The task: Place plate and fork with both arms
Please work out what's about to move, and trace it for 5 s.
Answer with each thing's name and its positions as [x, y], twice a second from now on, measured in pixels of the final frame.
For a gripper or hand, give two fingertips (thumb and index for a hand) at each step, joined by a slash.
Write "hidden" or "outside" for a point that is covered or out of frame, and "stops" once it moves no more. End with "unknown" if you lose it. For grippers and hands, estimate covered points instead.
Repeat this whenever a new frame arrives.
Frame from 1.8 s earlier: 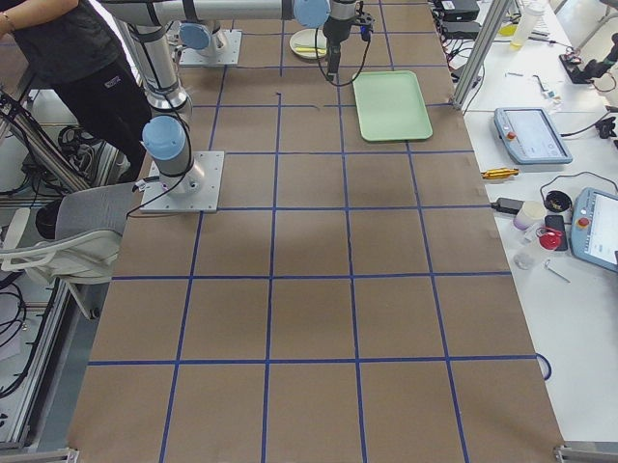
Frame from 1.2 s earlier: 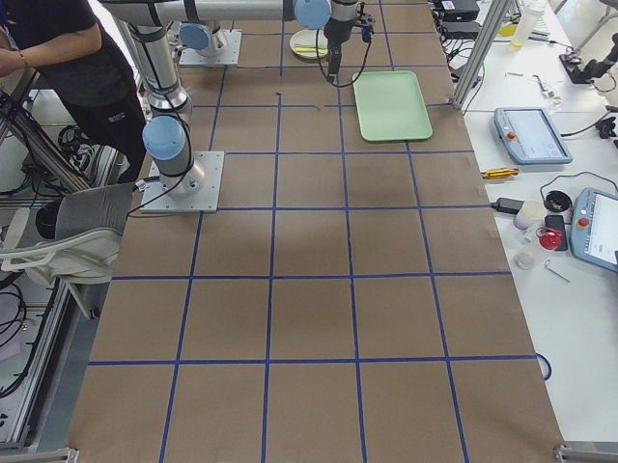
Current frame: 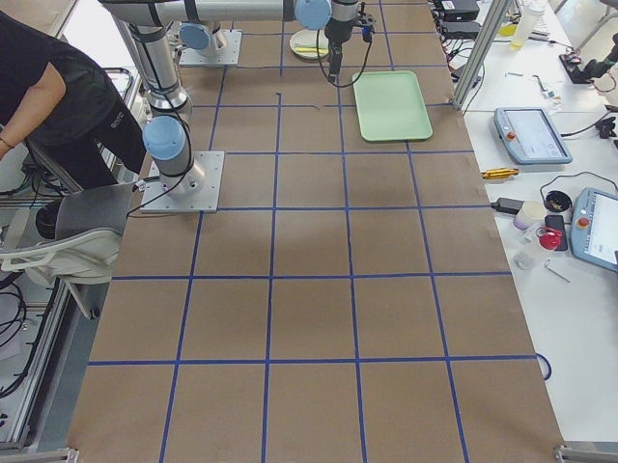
white round plate: [310, 43] [310, 43] [310, 43] [310, 43] [310, 43] [312, 42] [316, 40] [335, 50] [361, 64] [387, 79] [395, 93]
yellow plastic fork: [310, 49] [310, 49] [310, 49] [310, 49] [310, 49] [312, 48] [316, 46] [335, 56] [361, 72] [387, 88] [395, 102]
pale green spoon: [308, 45] [308, 45] [308, 45] [308, 45] [308, 45] [310, 44] [314, 42] [332, 52] [357, 67] [382, 82] [390, 96]
person's hand: outside outside outside outside outside outside [60, 79]/[64, 89] [66, 72]/[68, 81] [74, 62]/[74, 71] [82, 52]/[79, 60] [82, 52]/[78, 60]
robot's left gripper: outside/[333, 7] outside/[333, 7] outside/[330, 2] [317, 8]/[318, 16] [310, 25]/[310, 30] [309, 31]/[309, 34] [313, 29]/[313, 29] [330, 17]/[330, 17] [362, 31]/[362, 32] [381, 63]/[381, 63] [385, 81]/[385, 81]
robot's right gripper: [330, 63]/[331, 81] [331, 64]/[332, 82] [332, 66]/[333, 85] [333, 69]/[334, 87] [332, 71]/[333, 89] [332, 73]/[332, 91] stops

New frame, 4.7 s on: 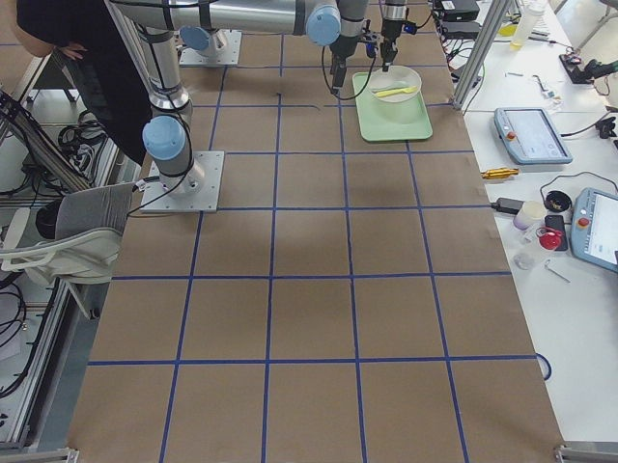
white round plate: [395, 84] [395, 98] [394, 101] stops
yellow plastic fork: [395, 93] [395, 107] [395, 110] stops
pale green spoon: [390, 87] [390, 101] [390, 104] stops
person's hand: [85, 48]/[81, 57] [81, 54]/[77, 61] [79, 57]/[75, 64] [77, 61]/[74, 67] stops
robot's left gripper: [384, 70]/[384, 71] [384, 84]/[385, 84] [383, 86]/[385, 87] [378, 63]/[384, 71] [357, 13]/[359, 26] [341, 0]/[344, 12] stops
robot's right gripper: [333, 76]/[334, 93] [333, 77]/[334, 95] [337, 78]/[338, 96] [366, 80]/[367, 98] [396, 85]/[398, 99] [397, 99]/[398, 109] [392, 103]/[393, 112] [390, 108]/[392, 115] stops

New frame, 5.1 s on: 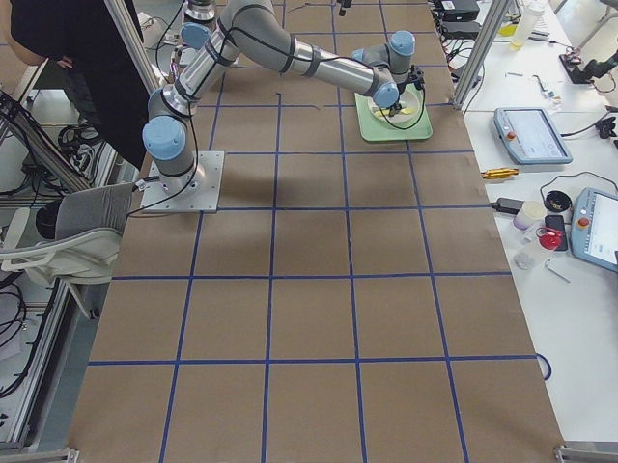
yellow plastic fork: [394, 113] [394, 113] [397, 108] [402, 113] [402, 124] [396, 131] stops
robot's right gripper: [389, 109]/[391, 116] [389, 112]/[390, 116] [391, 108]/[392, 112] [399, 107]/[400, 111] [393, 125]/[394, 129] [389, 122]/[391, 134] [381, 104]/[385, 122] [356, 72]/[359, 90] [337, 60]/[338, 79] stops

